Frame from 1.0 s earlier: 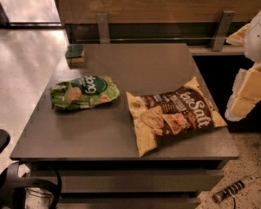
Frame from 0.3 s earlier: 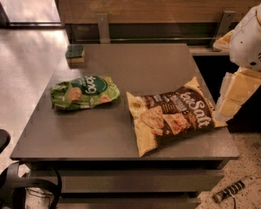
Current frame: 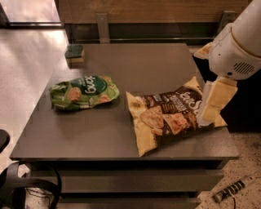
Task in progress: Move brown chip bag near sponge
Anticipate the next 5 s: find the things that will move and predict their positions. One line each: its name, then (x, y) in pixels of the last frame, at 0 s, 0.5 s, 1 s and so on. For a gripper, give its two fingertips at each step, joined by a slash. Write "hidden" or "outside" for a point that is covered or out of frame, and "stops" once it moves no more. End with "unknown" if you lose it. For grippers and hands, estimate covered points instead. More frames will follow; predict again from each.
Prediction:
brown chip bag: (173, 115) (173, 115) (173, 115) (172, 114) (169, 111) (168, 109) (167, 105) (165, 92) (166, 62) (159, 47) (149, 40)
robot gripper with yellow fingers: (202, 123)/(195, 55) (179, 133)/(175, 70) (160, 143)/(160, 84) (155, 144)/(155, 91) (152, 139)/(152, 98) (149, 136)/(151, 103) (150, 131)/(151, 99) (152, 115)/(153, 85) (156, 84)/(156, 53) (150, 69)/(150, 38) (141, 62)/(142, 32)

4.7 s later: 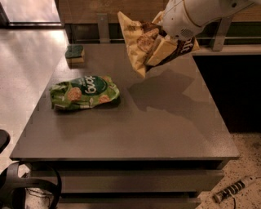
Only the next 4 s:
brown chip bag: (157, 42) (145, 40) (133, 38) (119, 38) (105, 38) (103, 40) (100, 43) (101, 45) (103, 51)
robot gripper with yellow fingers: (148, 64)/(148, 33) (138, 61)/(138, 31) (128, 58)/(128, 30) (115, 57)/(113, 30) (102, 56)/(98, 31) (100, 58)/(96, 34) (98, 61)/(93, 37) (98, 62)/(93, 31) (99, 68)/(91, 18)

